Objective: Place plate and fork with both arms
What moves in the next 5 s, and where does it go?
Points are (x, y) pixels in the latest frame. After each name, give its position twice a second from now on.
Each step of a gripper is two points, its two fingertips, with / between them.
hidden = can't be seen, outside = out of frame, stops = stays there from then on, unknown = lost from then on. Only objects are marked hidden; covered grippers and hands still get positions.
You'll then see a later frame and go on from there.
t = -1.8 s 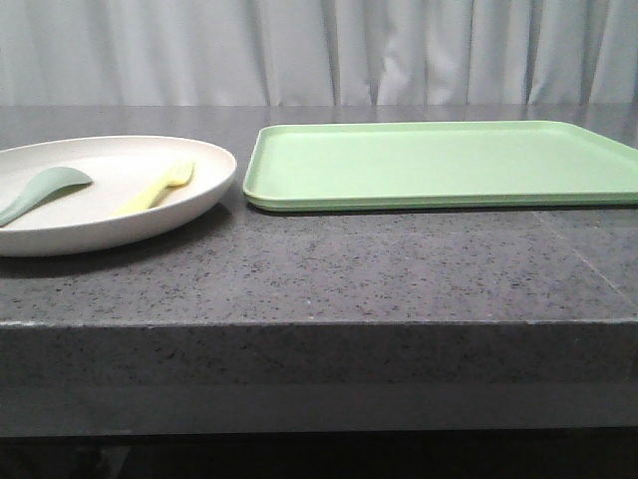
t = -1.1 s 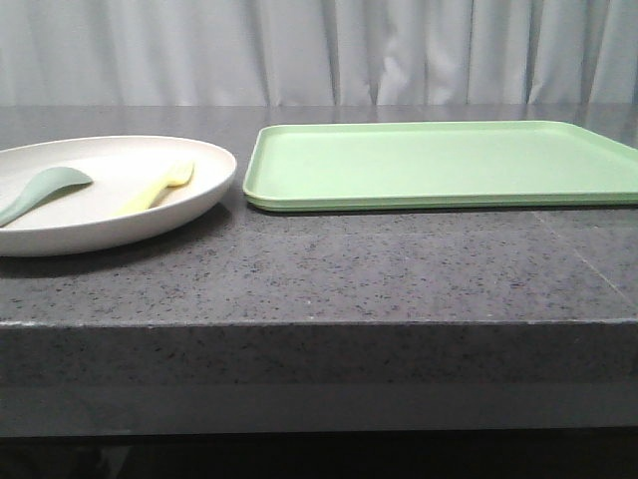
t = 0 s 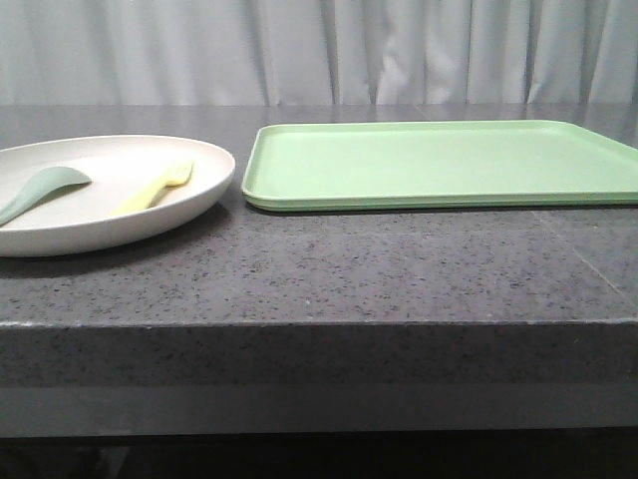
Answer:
cream round plate: (88, 195) (88, 195) (88, 195) (88, 195) (88, 195) (88, 195) (88, 195) (93, 187) (103, 144) (174, 96) (357, 93)
yellow plastic fork: (155, 189) (155, 189) (155, 189) (155, 189) (155, 189) (155, 189) (155, 189) (159, 181) (168, 145) (238, 100) (414, 98)
grey-green spoon: (40, 194) (40, 194) (40, 194) (40, 194) (40, 194) (40, 194) (40, 194) (44, 185) (51, 142) (122, 95) (306, 93)
robot's left gripper: outside outside outside outside outside outside outside outside outside (4, 83)/(7, 81) (275, 82)/(278, 80)

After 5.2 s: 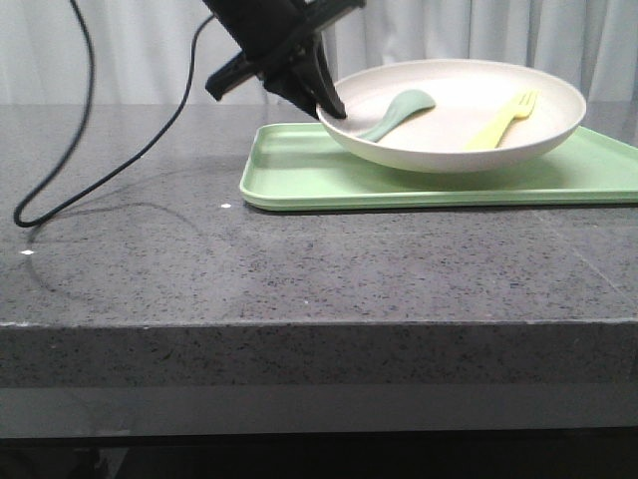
cream round plate: (452, 116) (450, 140) (450, 147) stops
yellow plastic fork: (501, 122) (498, 146) (502, 149) (502, 150) (502, 150) (502, 150) (502, 150) (502, 150) (511, 146) (555, 127) (599, 109)
grey-green spoon: (398, 115) (401, 135) (407, 142) stops
robot's left gripper: (329, 110)/(331, 108) (331, 128)/(346, 118) (304, 100)/(330, 86) (262, 30)/(262, 30) (51, 15)/(51, 15) outside outside stops
robot's right gripper: outside outside outside outside outside outside (508, 16)/(586, 39) (468, 113)/(534, 133) (473, 139)/(512, 151) (491, 121)/(500, 124) (614, 90)/(625, 90)

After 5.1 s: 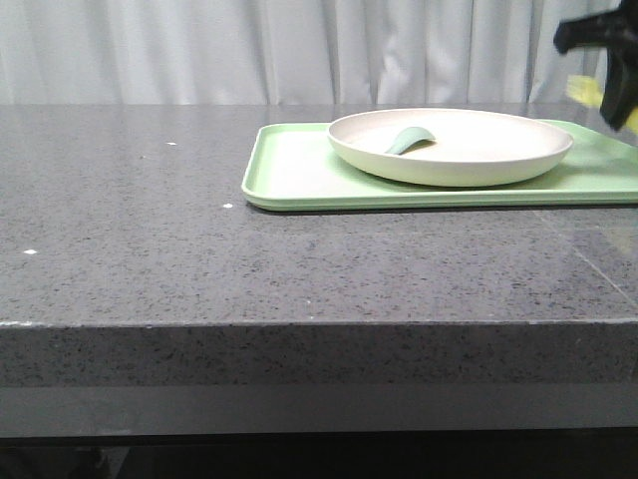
yellow plastic fork: (608, 105) (608, 162) stops
robot's right gripper: (618, 112)/(629, 112) (616, 150)/outside outside outside outside outside stops

